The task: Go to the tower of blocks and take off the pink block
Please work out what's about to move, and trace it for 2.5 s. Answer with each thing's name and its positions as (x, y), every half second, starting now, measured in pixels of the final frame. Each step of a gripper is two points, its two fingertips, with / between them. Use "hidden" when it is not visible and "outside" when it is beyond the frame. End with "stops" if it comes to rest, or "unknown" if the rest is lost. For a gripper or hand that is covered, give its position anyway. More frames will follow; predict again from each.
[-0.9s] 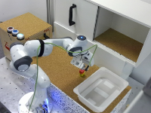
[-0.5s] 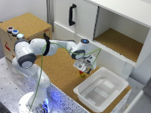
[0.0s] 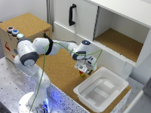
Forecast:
pink block: (82, 72) (81, 72) (79, 72) (77, 71) stops
gripper: (89, 70)/(84, 68) (87, 71)/(87, 71) (85, 70)/(85, 70) (78, 66)/(78, 66) (78, 65)/(78, 65) (81, 67)/(77, 65)

